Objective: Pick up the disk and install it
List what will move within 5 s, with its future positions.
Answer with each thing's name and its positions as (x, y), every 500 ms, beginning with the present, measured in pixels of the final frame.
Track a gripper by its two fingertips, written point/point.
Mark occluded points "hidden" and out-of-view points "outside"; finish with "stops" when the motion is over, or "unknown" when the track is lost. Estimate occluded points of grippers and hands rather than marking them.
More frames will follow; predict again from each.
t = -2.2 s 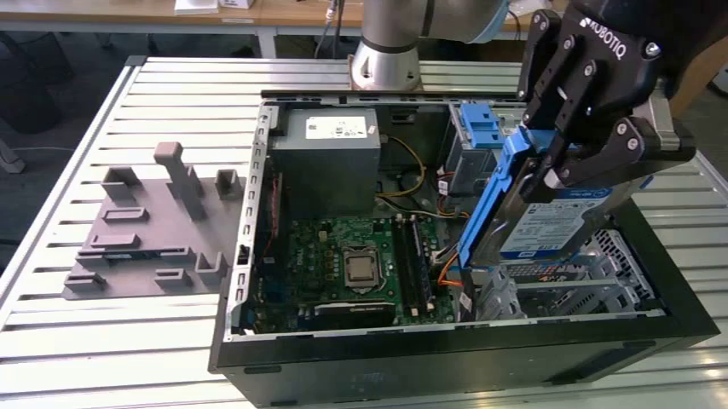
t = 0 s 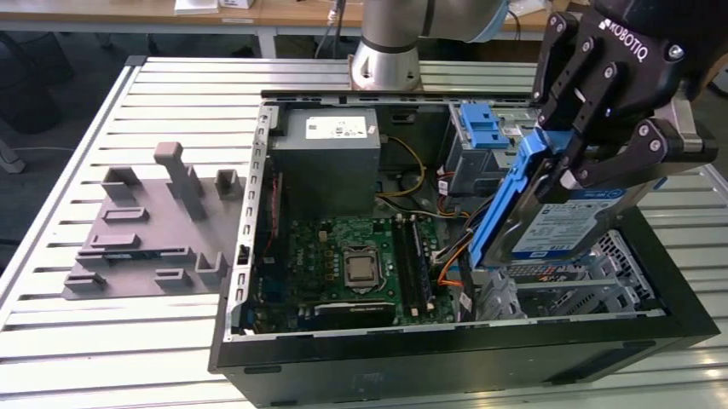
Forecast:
hard drive in blue caddy: (563, 200) (568, 200) (571, 202) (573, 204) (576, 205) (580, 206) (582, 207) (585, 207) (587, 207) stops
gripper: (535, 168)/(548, 195) (542, 168)/(556, 195) (546, 169)/(560, 196) (547, 172)/(561, 199) (550, 173)/(564, 200) (554, 173)/(568, 200) (557, 174)/(571, 201) (559, 175)/(573, 202) (561, 176)/(575, 203) stops

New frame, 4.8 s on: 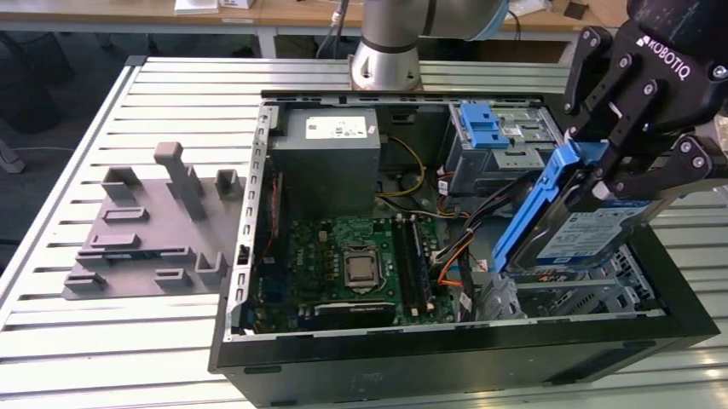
hard drive in blue caddy: (590, 208) (593, 208) (596, 209) (599, 209) (602, 210) (604, 210) (607, 212) (607, 213) (607, 214) stops
gripper: (564, 177)/(578, 204) (566, 177)/(581, 204) (570, 178)/(585, 204) (573, 179)/(588, 205) (576, 179)/(590, 206) (578, 180)/(594, 206) (581, 181)/(596, 207) (582, 182)/(597, 208) (582, 184)/(597, 210) (581, 186)/(596, 212) (579, 189)/(594, 215)

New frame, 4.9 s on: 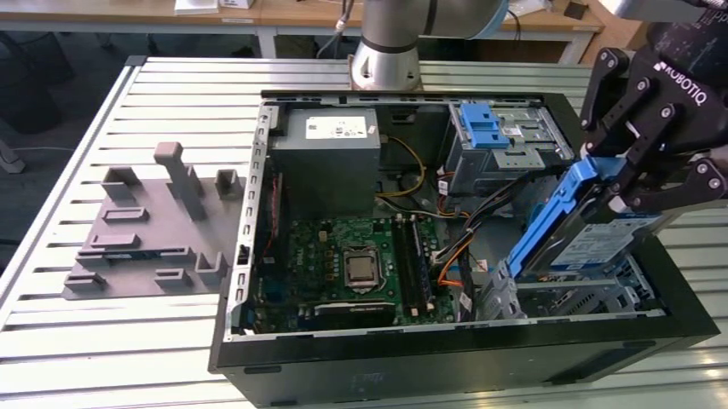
hard drive in blue caddy: (605, 218) (604, 220) (602, 223) (600, 224) (598, 227) (582, 244) (556, 271) (546, 282) stops
gripper: (580, 189)/(594, 215) (578, 192)/(592, 218) (577, 193)/(591, 220) (574, 198)/(588, 224) (571, 201)/(585, 227) (569, 204)/(583, 230) (567, 205)/(582, 234) (558, 215)/(573, 247) (558, 214)/(574, 247) (558, 214)/(574, 246) (561, 222)/(569, 239)

